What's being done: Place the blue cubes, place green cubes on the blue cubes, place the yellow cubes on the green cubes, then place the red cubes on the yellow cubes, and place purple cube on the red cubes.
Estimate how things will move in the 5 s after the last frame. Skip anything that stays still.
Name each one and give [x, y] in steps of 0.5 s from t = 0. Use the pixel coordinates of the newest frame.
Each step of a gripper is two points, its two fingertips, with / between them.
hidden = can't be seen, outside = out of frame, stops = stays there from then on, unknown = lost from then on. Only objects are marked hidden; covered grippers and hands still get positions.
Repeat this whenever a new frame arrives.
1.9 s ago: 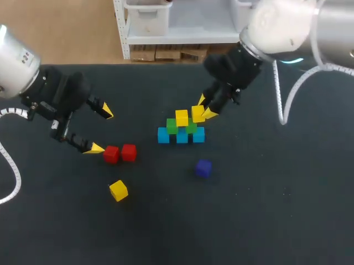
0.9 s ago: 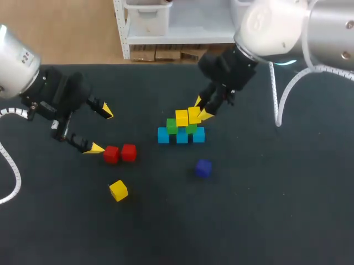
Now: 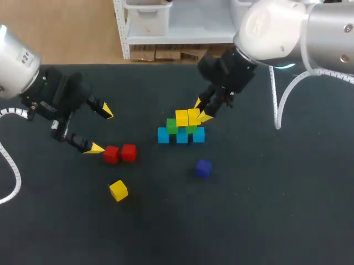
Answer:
robot's right gripper: [200, 120]/[197, 112] [199, 120]/[197, 112] [199, 120]/[196, 112] [200, 123]/[195, 108] [210, 122]/[204, 101] [213, 117]/[211, 112] [207, 114]/[206, 114] [204, 113]/[204, 113] stops

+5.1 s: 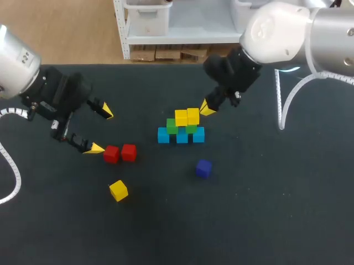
yellow cube: [118, 190] [118, 190] [118, 190] [118, 190] [118, 190] [118, 190] [118, 190] [118, 190] [121, 189] [126, 172] [136, 139]
robot's left gripper: [110, 117]/[101, 149] [110, 117]/[101, 149] [110, 117]/[101, 149] [110, 117]/[101, 149] [113, 117]/[103, 150] [128, 156]/[106, 189] [132, 175]/[102, 201] [135, 174]/[106, 196] [128, 181]/[115, 190] [129, 166]/[121, 175] [132, 129]/[130, 139]
robot's right gripper: [203, 113]/[203, 113] [225, 110]/[223, 106] [262, 122]/[253, 100] [280, 131]/[268, 107] stops

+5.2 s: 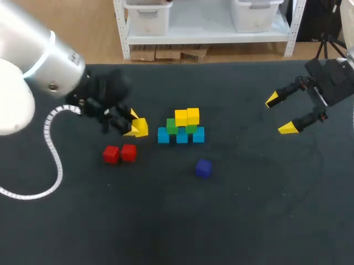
yellow cube: [140, 128] [154, 124] [159, 120] [164, 117] [167, 116] stops
robot's left gripper: [136, 122]/[136, 131] [150, 118]/[150, 128] [157, 109]/[157, 118] [158, 110]/[158, 119] [163, 109]/[163, 118] [163, 110]/[163, 118] [164, 111]/[164, 120] stops

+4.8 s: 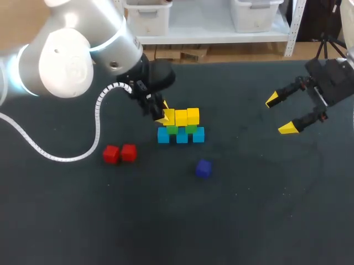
red cube: [129, 153] [129, 153] [129, 153] [129, 153] [129, 153] [129, 153] [129, 153] [129, 151] [130, 149] [131, 137] [145, 114]
robot's left gripper: [165, 111]/[165, 120] [166, 111]/[166, 121] [163, 102]/[164, 126] [150, 102]/[150, 127] [126, 118]/[121, 145] [117, 125]/[110, 153] [132, 131]/[127, 158] [130, 141]/[127, 154] [130, 144]/[129, 153] [131, 131]/[130, 140] [144, 102]/[143, 111]

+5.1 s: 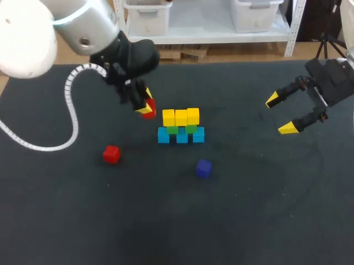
red cube: [148, 109] [171, 107] [182, 107] [190, 107] [187, 107] stops
robot's left gripper: [148, 100]/[148, 110] [172, 100]/[171, 109] [190, 98]/[190, 107] [189, 100]/[189, 109] [187, 100]/[187, 109] [187, 100]/[187, 108] [187, 100]/[187, 109] [187, 100]/[188, 109] [187, 97]/[188, 113] [180, 79]/[182, 105] [149, 88]/[147, 117]

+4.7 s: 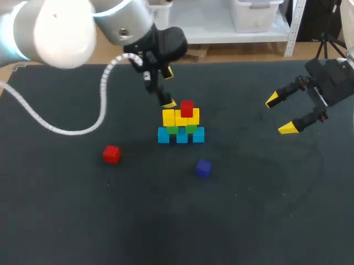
red cube: [111, 155] [111, 155] [111, 155] [111, 155] [111, 155] [112, 154] [114, 139] [134, 113] [153, 107] [171, 107] [174, 106]
robot's left gripper: [170, 77]/[172, 104] [133, 102]/[125, 132] [108, 135]/[96, 164] [113, 141]/[100, 168] [114, 142]/[100, 164] [113, 147]/[107, 157] [114, 134]/[110, 143] [130, 100]/[129, 110] [160, 102]/[158, 111] [169, 99]/[169, 108] [173, 99]/[172, 108]

